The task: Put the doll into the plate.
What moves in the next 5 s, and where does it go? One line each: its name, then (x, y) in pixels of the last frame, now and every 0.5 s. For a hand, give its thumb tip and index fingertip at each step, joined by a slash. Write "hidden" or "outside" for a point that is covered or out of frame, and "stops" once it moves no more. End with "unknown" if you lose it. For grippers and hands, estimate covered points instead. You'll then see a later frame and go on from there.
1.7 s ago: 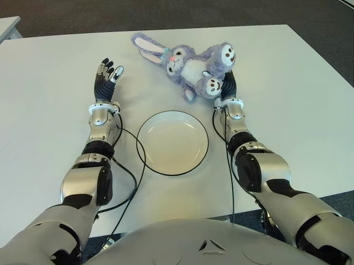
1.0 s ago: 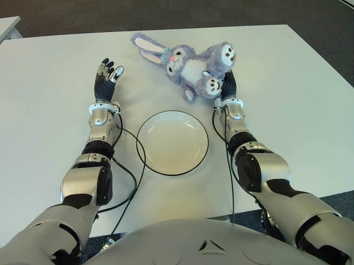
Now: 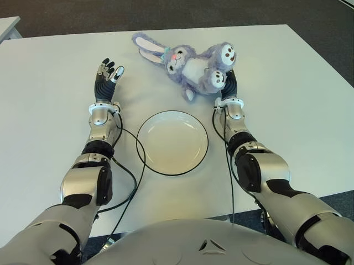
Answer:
purple plush rabbit: (191, 66) (193, 65) (195, 65) (198, 65) (204, 66) (212, 67) (214, 67) (216, 67) (217, 66) (217, 64) (216, 60)
right robot hand: (205, 70)/(213, 53) (210, 67)/(218, 52) (215, 64)/(222, 51) (219, 62)/(226, 51) (223, 62)/(229, 51) (227, 62)/(236, 52) (229, 62)/(238, 52) (230, 62)/(239, 53) (231, 62)/(240, 53) (231, 59)/(240, 50) (231, 53)/(240, 44)

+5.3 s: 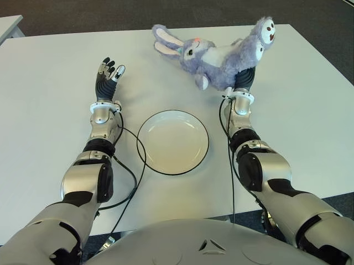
purple plush rabbit: (217, 56) (220, 52) (221, 52) (218, 57) (212, 61) (209, 62) (207, 64) (205, 66) (204, 67) (202, 69) (200, 70)
right robot hand: (233, 51)/(243, 41) (235, 48)/(247, 38) (237, 48)/(249, 36) (235, 52)/(245, 40) (230, 57)/(241, 43) (230, 60)/(240, 44) (230, 61)/(240, 45) (227, 64)/(236, 46) (224, 66)/(233, 47) (222, 69)/(229, 49) (218, 72)/(224, 51)

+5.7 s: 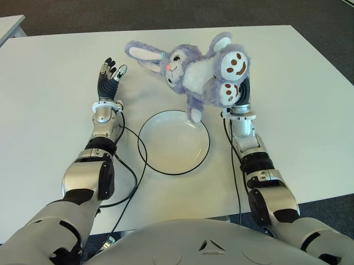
purple plush rabbit: (197, 72) (199, 66) (197, 53) (195, 39) (187, 34) (175, 39) (167, 45) (161, 50) (156, 57) (155, 60) (153, 63)
right robot hand: (214, 77)/(218, 54) (213, 75)/(220, 50) (214, 61)/(220, 35) (214, 46)/(221, 19) (209, 37)/(216, 10) (199, 38)/(207, 11) (192, 43)/(199, 16) (188, 47)/(194, 20) (181, 54)/(184, 29) (179, 60)/(180, 35) (178, 64)/(179, 40)

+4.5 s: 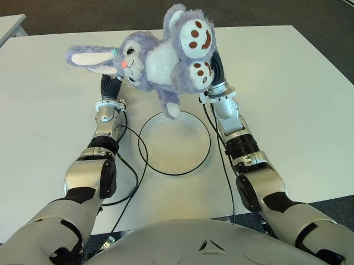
purple plush rabbit: (155, 60) (153, 63) (153, 67) (153, 70) (153, 74) (154, 77) (154, 79) (154, 82) (153, 84) (153, 86) (152, 89)
right robot hand: (179, 60)/(180, 35) (178, 64)/(179, 40) (179, 69)/(180, 45) (179, 72)/(181, 49) (180, 76)/(182, 52) (181, 77)/(183, 54) (182, 78)/(184, 54) (182, 80)/(183, 57) (182, 84)/(181, 60) (181, 87)/(179, 63) (180, 91)/(177, 66)

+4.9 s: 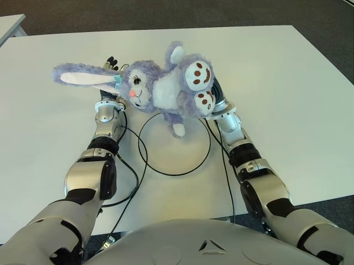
purple plush rabbit: (152, 88) (151, 91) (150, 94) (150, 97) (150, 98) (150, 98) stops
right robot hand: (180, 90)/(178, 65) (178, 93)/(175, 69) (177, 95)/(173, 72) (176, 97)/(170, 75) (176, 98)/(170, 76) (176, 99)/(171, 77) (174, 98)/(170, 78) (173, 98)/(170, 78) (172, 97)/(169, 79) (173, 98)/(169, 79) (175, 100)/(170, 78)

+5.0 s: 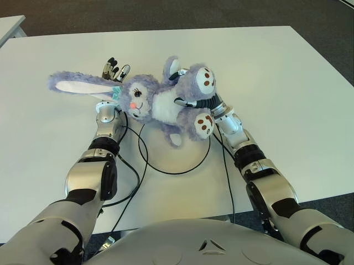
right robot hand: (175, 100)/(170, 78) (177, 99)/(170, 77) (177, 96)/(169, 75) (178, 92)/(170, 72) (178, 89)/(172, 59) (178, 90)/(175, 52) (178, 93)/(178, 52) (180, 92)/(177, 48) (186, 88)/(179, 41) (191, 85)/(182, 35) (191, 84)/(183, 33)

